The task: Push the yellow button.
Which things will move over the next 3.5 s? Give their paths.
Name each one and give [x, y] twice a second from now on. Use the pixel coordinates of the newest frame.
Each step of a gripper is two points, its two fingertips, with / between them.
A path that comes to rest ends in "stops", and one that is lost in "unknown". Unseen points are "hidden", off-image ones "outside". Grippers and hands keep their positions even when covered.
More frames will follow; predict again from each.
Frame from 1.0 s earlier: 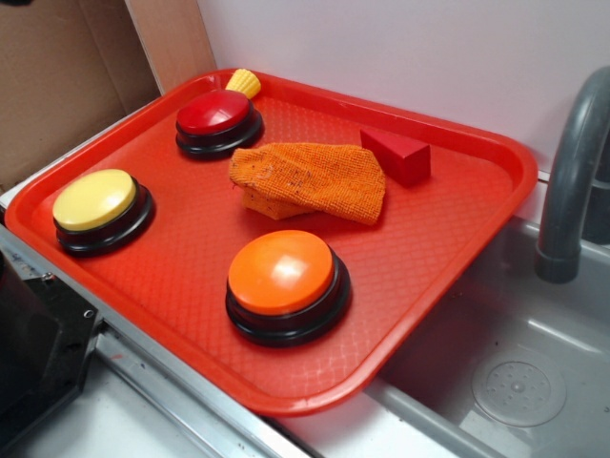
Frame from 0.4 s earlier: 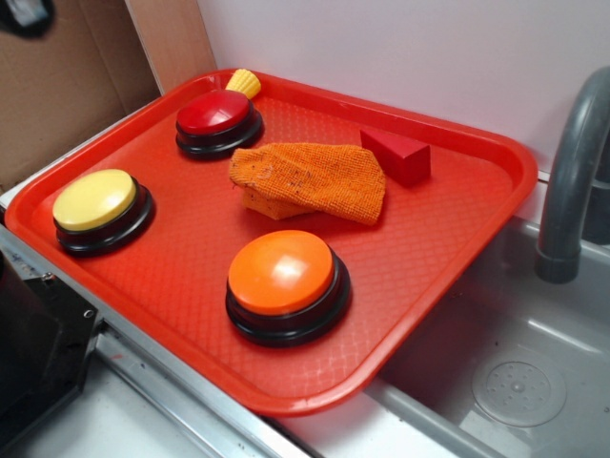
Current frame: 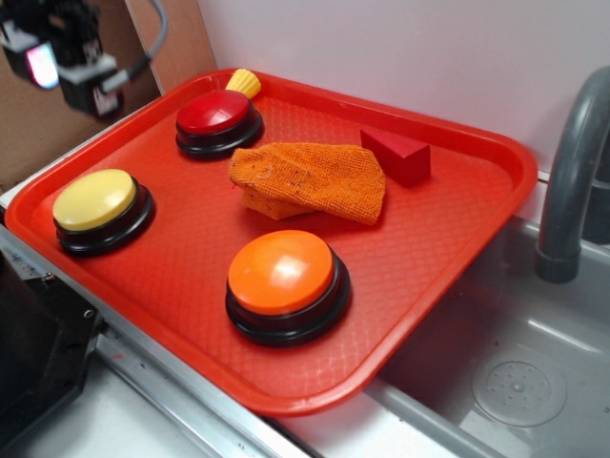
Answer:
robot's right gripper: [55, 90]/[104, 117] [65, 158]/[110, 187] [79, 183]/[123, 211] [81, 186]/[128, 212] [83, 182]/[131, 209] [46, 146]/[92, 165] [19, 124]/[70, 136] [16, 110]/[69, 124]

